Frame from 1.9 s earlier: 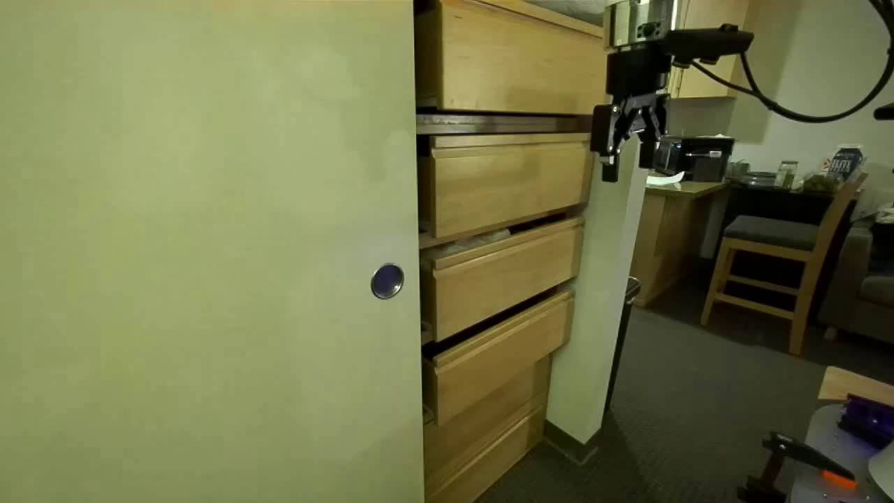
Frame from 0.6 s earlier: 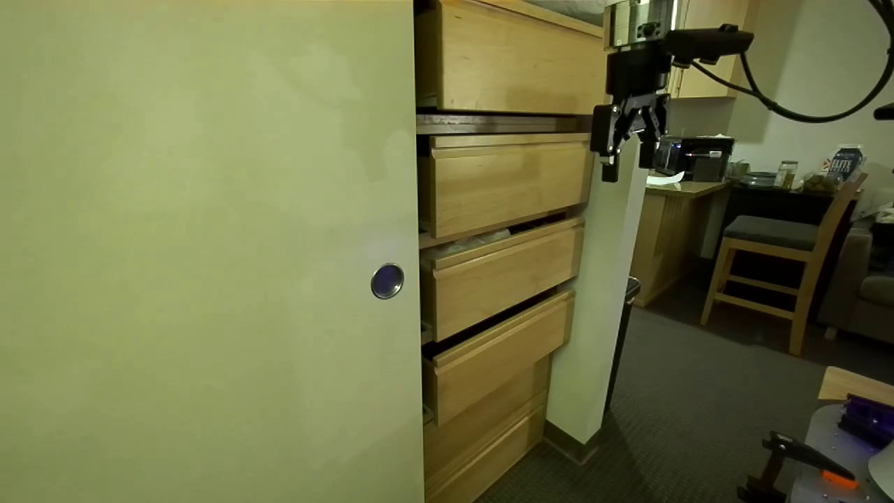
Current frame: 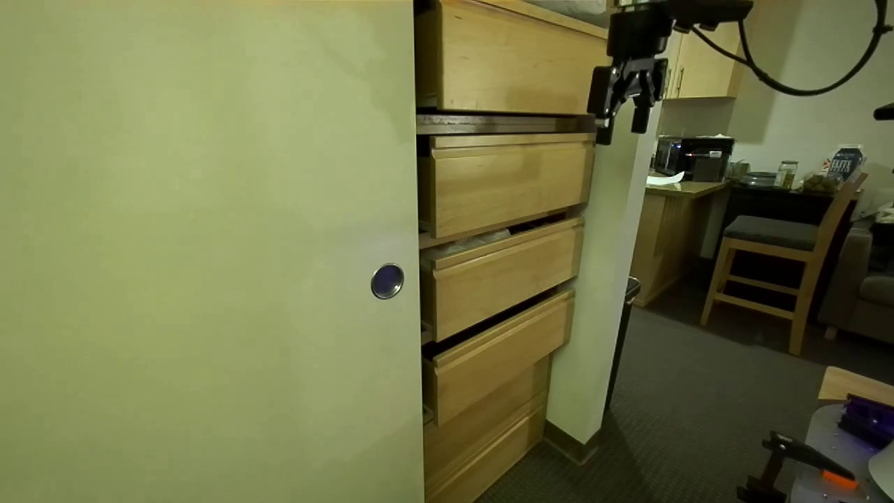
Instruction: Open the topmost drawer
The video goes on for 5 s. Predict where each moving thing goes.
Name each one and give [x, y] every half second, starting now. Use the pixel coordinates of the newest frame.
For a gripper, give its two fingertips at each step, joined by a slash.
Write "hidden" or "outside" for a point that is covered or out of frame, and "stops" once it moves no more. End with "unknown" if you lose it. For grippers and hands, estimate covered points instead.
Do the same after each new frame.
gripper: [638, 132]/[604, 143] [623, 89]/[599, 102] [596, 59]/[574, 76] [573, 42]/[555, 60] [561, 21]/[544, 44] [556, 5]/[544, 31] outside/[549, 11] outside outside outside/[542, 4] outside/[539, 2]

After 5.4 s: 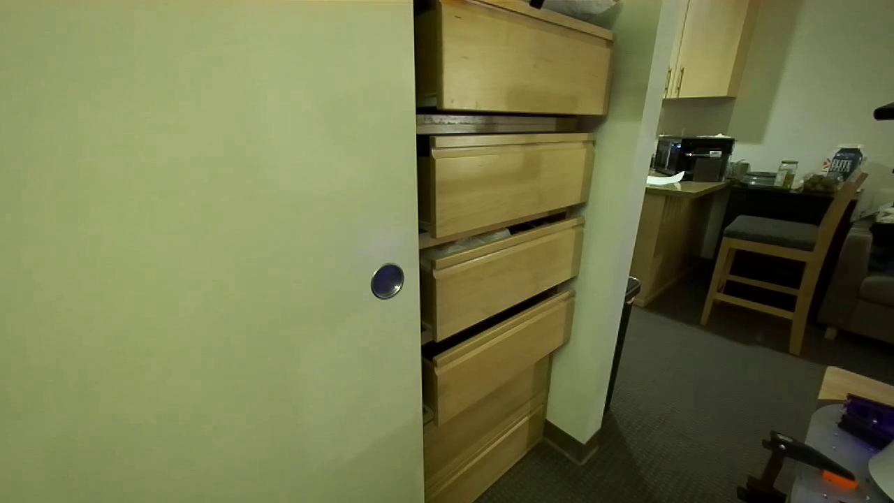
gripper: outside/[535, 6] outside/[529, 13] [518, 1]/[525, 21] [517, 2]/[525, 22] [516, 2]/[525, 22] [515, 2]/[525, 23] [512, 2]/[522, 24] outside/[521, 15] [509, 1]/[517, 23] [501, 22]/[511, 43] [507, 25]/[518, 45]

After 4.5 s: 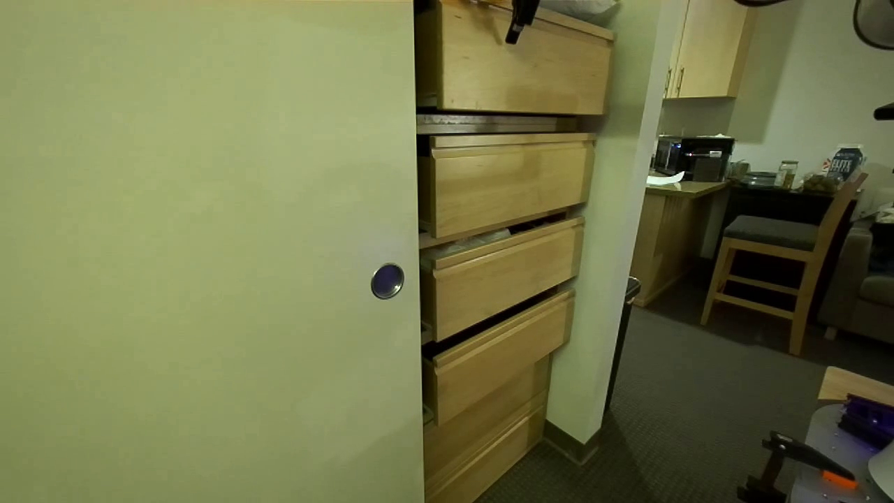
light wooden drawer: [514, 60] [518, 60] [521, 60] [530, 59] [539, 58] [546, 56] [556, 55] [566, 54] stops
gripper: [501, 21]/[511, 42] [506, 25]/[517, 45] [517, 25]/[530, 42] [534, 15]/[549, 32] [554, 10]/[573, 26] [572, 8]/[594, 24] [596, 2]/[621, 16] outside/[651, 3] outside outside outside

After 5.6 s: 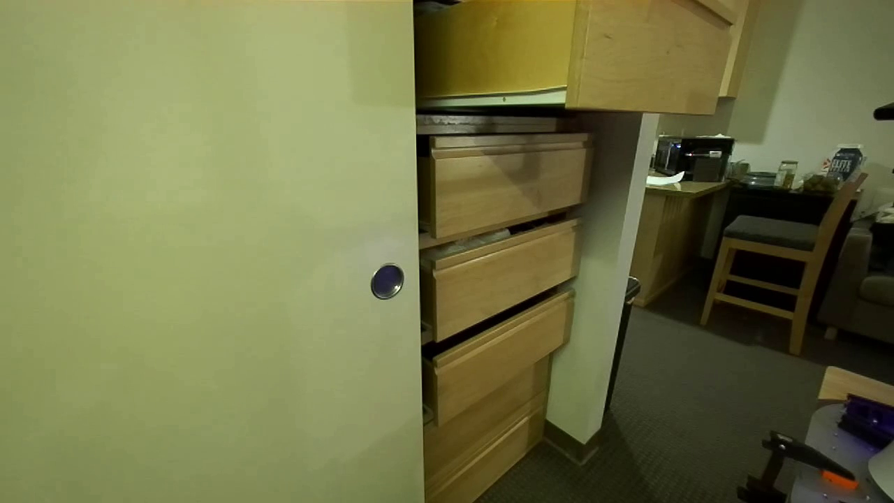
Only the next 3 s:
gripper: outside outside outside outside [708, 6]/[698, 2] [687, 26]/[677, 26] [678, 33]/[667, 35]

